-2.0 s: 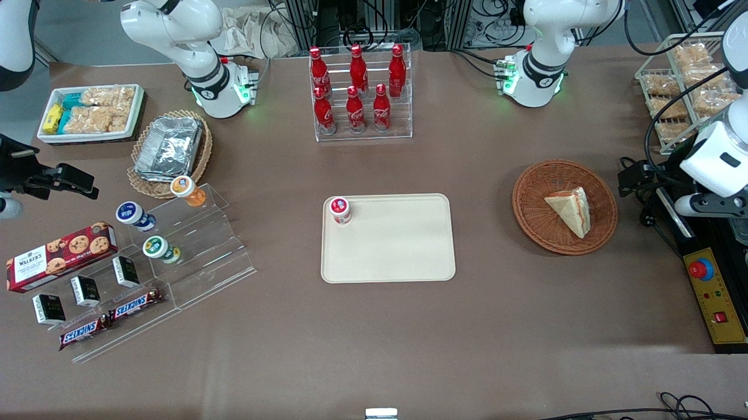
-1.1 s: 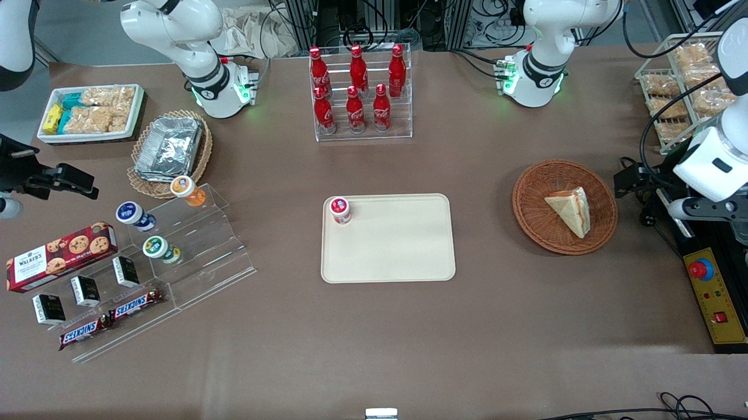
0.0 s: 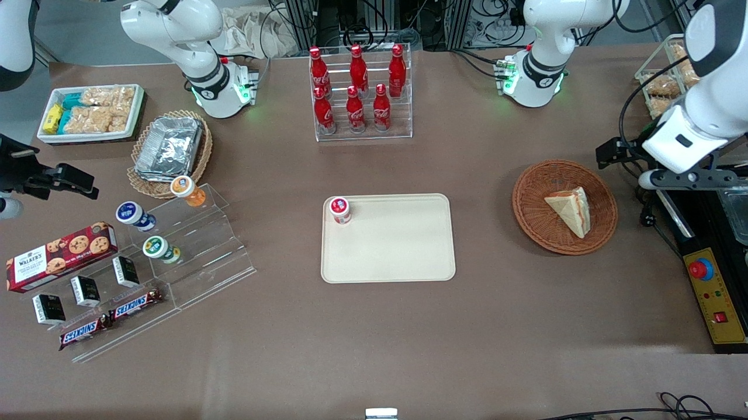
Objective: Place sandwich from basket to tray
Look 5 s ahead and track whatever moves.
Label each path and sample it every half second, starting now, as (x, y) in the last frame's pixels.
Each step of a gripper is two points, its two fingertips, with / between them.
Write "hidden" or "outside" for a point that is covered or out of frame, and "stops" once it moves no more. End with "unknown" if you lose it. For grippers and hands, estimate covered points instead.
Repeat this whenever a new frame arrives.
triangular sandwich: (570, 210) (570, 210) (570, 210) (570, 210) (570, 210) (570, 210) (572, 210) (579, 208) (598, 205) (629, 201) (588, 205)
gripper: (601, 166)/(645, 166) (593, 157)/(632, 151) (590, 171)/(621, 155) (573, 182)/(598, 164) (563, 197)/(585, 178) (558, 204)/(579, 186) (560, 207)/(574, 195) (567, 204)/(574, 198) (587, 191)/(596, 187) (620, 184)/(633, 181) (579, 187)/(593, 185)

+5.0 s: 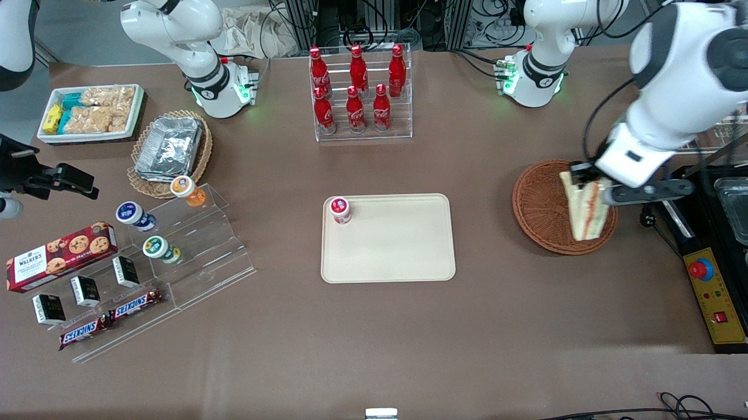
triangular sandwich: (587, 205) (509, 204) (476, 216) (445, 227) (435, 234) stops
gripper: (575, 186)/(589, 185) (502, 182)/(516, 180) (451, 195)/(464, 193) (433, 211)/(445, 210) (430, 219)/(441, 218) (425, 220)/(441, 219) (418, 224)/(449, 221) (437, 207)/(473, 203) (495, 197)/(536, 198) (559, 195)/(604, 201) (625, 197)/(676, 203)

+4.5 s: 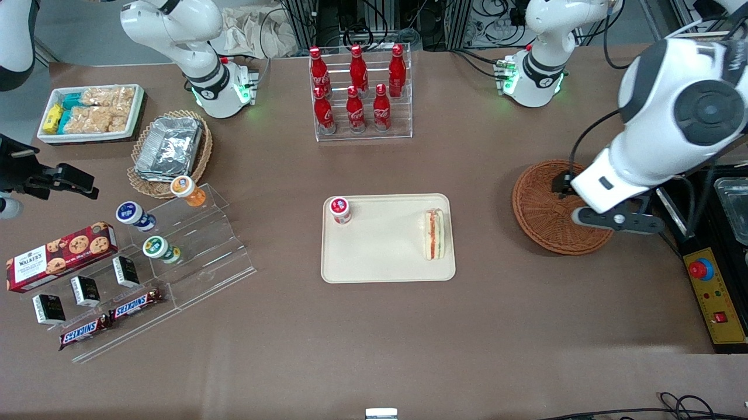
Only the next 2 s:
gripper: (560, 195)/(605, 201) (627, 197)/(677, 203) (660, 193)/(714, 199) (652, 195)/(704, 197) (655, 196)/(706, 197)

